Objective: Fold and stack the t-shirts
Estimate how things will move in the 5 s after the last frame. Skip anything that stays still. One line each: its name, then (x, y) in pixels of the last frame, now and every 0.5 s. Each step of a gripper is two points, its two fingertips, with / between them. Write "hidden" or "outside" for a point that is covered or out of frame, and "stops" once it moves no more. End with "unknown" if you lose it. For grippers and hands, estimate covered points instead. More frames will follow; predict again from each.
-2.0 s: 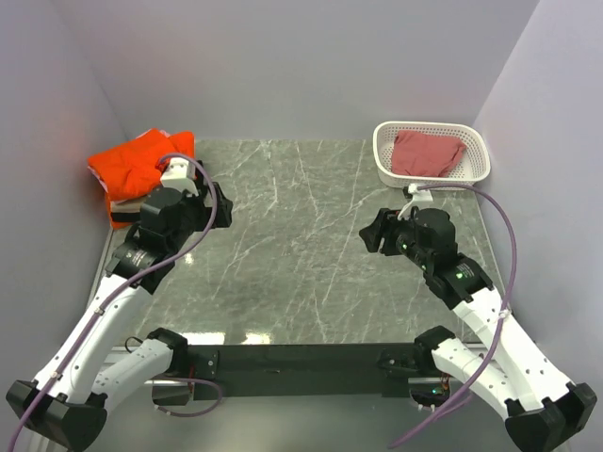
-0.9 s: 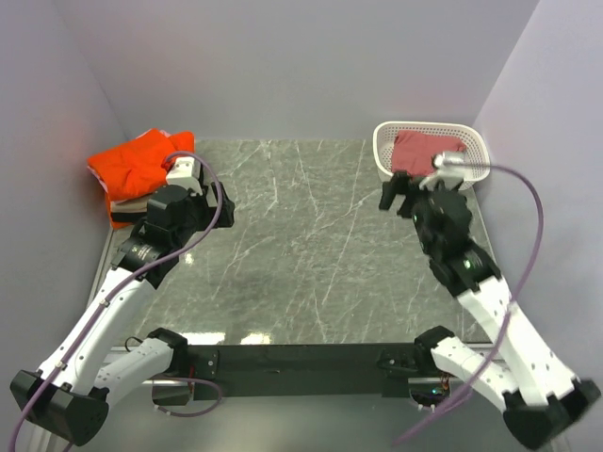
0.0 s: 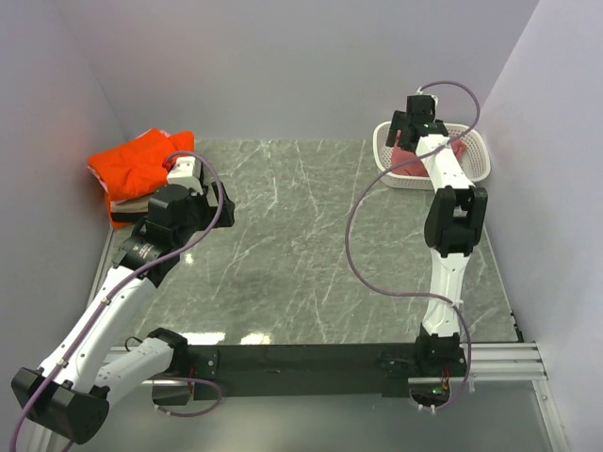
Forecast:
dusty red t-shirt: (426, 154) (426, 154) (421, 144) (413, 125) (366, 210) (346, 254) (344, 259) (343, 258) (339, 257) (303, 254) (316, 276)
robot's left gripper: (199, 205)/(233, 204) (198, 205)/(232, 204) (198, 205)/(232, 204) (198, 205)/(231, 203) (199, 205)/(233, 204) (253, 229)/(283, 233) (293, 266)/(322, 273) (306, 276)/(316, 279) (303, 256)/(303, 256) (250, 195)/(265, 197) (271, 234)/(292, 237)
robot's right gripper: (396, 144)/(422, 149) (389, 151)/(412, 157) (406, 160)/(406, 160) (434, 83)/(434, 83) (392, 124)/(416, 123) (367, 229)/(388, 231) (349, 282)/(367, 282) (348, 295)/(357, 295) (362, 245)/(362, 245) (396, 214)/(400, 214) (383, 236)/(400, 236)

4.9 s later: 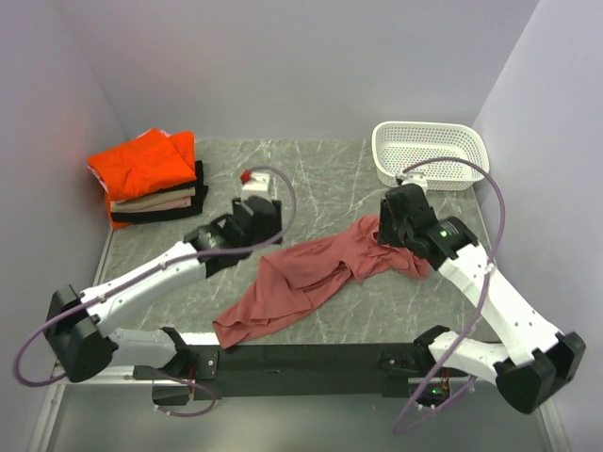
robot's left gripper: (257, 224)/(279, 226) (302, 293)/(321, 300) (306, 300)/(320, 305) (305, 303)/(309, 305) (306, 298)/(306, 298) (266, 258)/(266, 258) (243, 249)/(243, 249) (229, 242)/(229, 242) stops
robot's right gripper: (383, 232)/(400, 233) (379, 256)/(397, 257) (378, 253)/(395, 255) (377, 253)/(394, 255) (378, 255)/(395, 257) (378, 253)/(395, 254) (387, 250)/(404, 253) (388, 258)/(405, 262) (387, 260)/(402, 264) (394, 258)/(410, 264) (398, 260)/(405, 262)

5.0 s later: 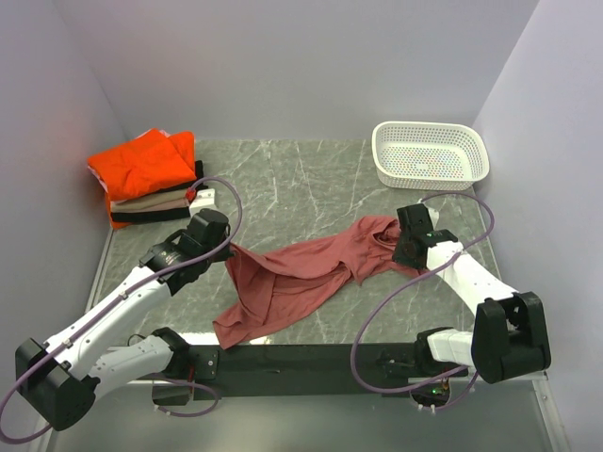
dusty red t-shirt: (306, 276) (306, 276) (306, 276) (306, 276) (306, 275) (289, 258) (275, 265) (271, 267) stops
robot's left gripper: (225, 243)/(225, 243) (226, 244)/(226, 244) (226, 245)/(226, 245) (226, 245)/(226, 245) (226, 245)/(226, 245) (206, 197)/(206, 197) (172, 204)/(172, 204) (168, 205)/(168, 205) (172, 204)/(172, 204) stops
robot's right gripper: (399, 260)/(404, 261) (402, 259)/(405, 260) (402, 256)/(416, 261) (401, 259)/(410, 262) (407, 259)/(407, 259) (426, 199)/(426, 199) (399, 238)/(399, 238) (372, 246)/(372, 246) (378, 245)/(393, 248) (365, 267)/(379, 270) (363, 267)/(370, 268)

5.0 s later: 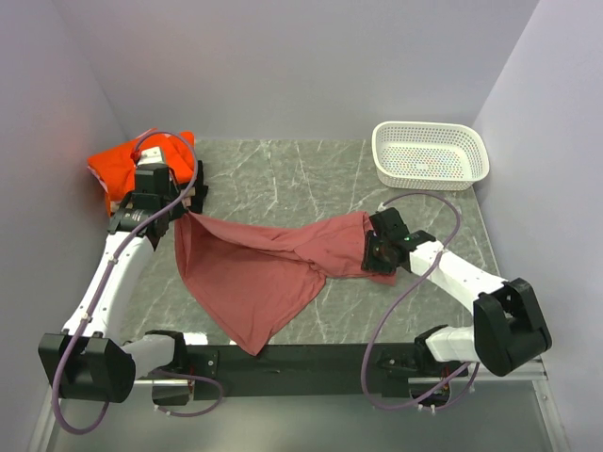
dusty red t-shirt: (269, 267) (269, 267) (283, 243) (324, 254) (366, 265) (313, 238) (315, 95) (324, 180) (319, 213) (323, 222) (323, 222)
robot's left gripper: (175, 205)/(175, 205) (176, 205)/(176, 205) (182, 178)/(182, 178) (158, 137)/(158, 137) (157, 156)/(157, 156) (211, 125)/(211, 125) (183, 55)/(183, 55) (204, 184)/(204, 184) (178, 217)/(202, 214) (195, 215)/(217, 211) (235, 231)/(258, 229)
robot's right gripper: (363, 267)/(370, 268) (365, 259)/(365, 259) (392, 161)/(392, 161) (497, 128)/(497, 128) outside (419, 83)/(419, 83) (451, 27)/(451, 27) (405, 192)/(405, 192) (396, 252)/(396, 252) (398, 260)/(412, 266) (385, 252)/(399, 259)

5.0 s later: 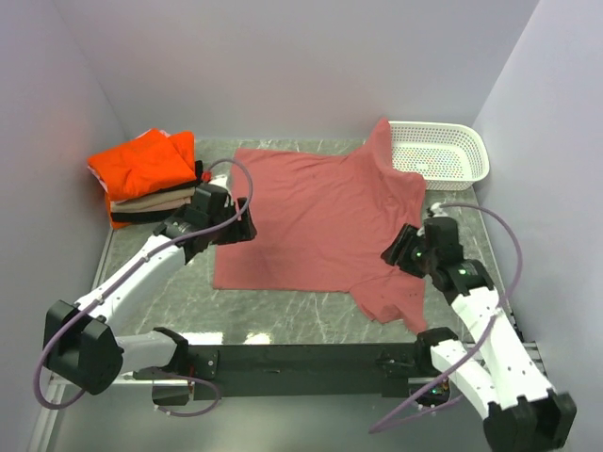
robot's left gripper: (233, 234)/(255, 231) (211, 280)/(231, 269) (217, 288)/(229, 279) (217, 285)/(217, 285) (206, 272)/(206, 272) (204, 270)/(204, 270) (207, 267)/(207, 267) (208, 264)/(208, 264) (215, 260)/(215, 260) stops
robot's right gripper: (382, 255)/(396, 261) (355, 263)/(369, 267) (350, 258)/(364, 262) (350, 261)/(365, 265) (351, 265)/(366, 268) (355, 265)/(370, 269) (342, 242)/(357, 245) (366, 254)/(384, 260) (380, 294)/(400, 303) (383, 304)/(399, 310) (388, 310)/(388, 310)

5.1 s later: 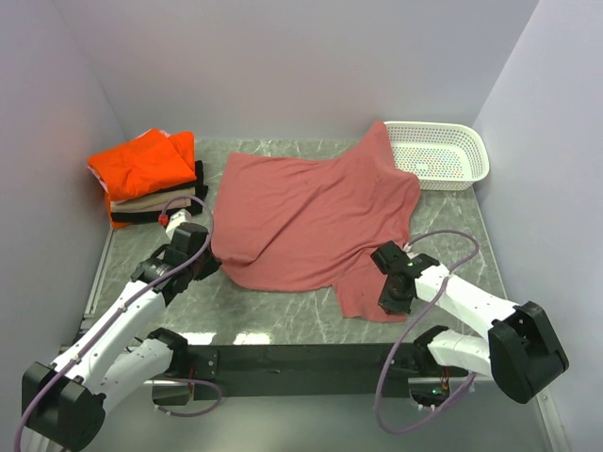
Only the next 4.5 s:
dusty red t-shirt: (318, 224) (318, 226) (318, 232) (319, 239) (320, 239) (320, 236) (319, 228) (317, 222) stops
robot's left gripper: (218, 261)/(218, 261) (220, 262)/(220, 262) (217, 265)/(217, 265) (212, 270)/(212, 270) (213, 264)/(213, 264) (216, 255)/(216, 255) (218, 235)/(218, 235) (217, 219)/(217, 219) (217, 219)/(219, 217) (202, 213)/(225, 200)
robot's right gripper: (388, 311)/(388, 311) (388, 315)/(388, 315) (388, 324)/(388, 324) (382, 340)/(382, 340) (384, 320)/(384, 320) (385, 282)/(385, 282) (387, 255)/(387, 255) (387, 236)/(387, 236) (389, 224)/(389, 224) (385, 215)/(394, 217)

